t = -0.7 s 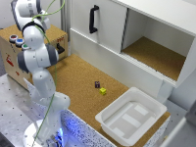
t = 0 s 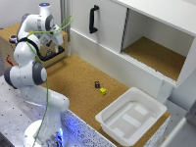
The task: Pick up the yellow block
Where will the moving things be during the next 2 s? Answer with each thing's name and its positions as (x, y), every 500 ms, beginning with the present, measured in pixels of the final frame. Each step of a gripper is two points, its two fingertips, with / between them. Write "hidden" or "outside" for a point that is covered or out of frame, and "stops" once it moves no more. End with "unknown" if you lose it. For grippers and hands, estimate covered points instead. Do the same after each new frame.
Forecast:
gripper: (57, 47)/(49, 43) (72, 57)/(64, 53) (87, 67)/(78, 63) (99, 74)/(90, 69) (106, 81)/(96, 77)

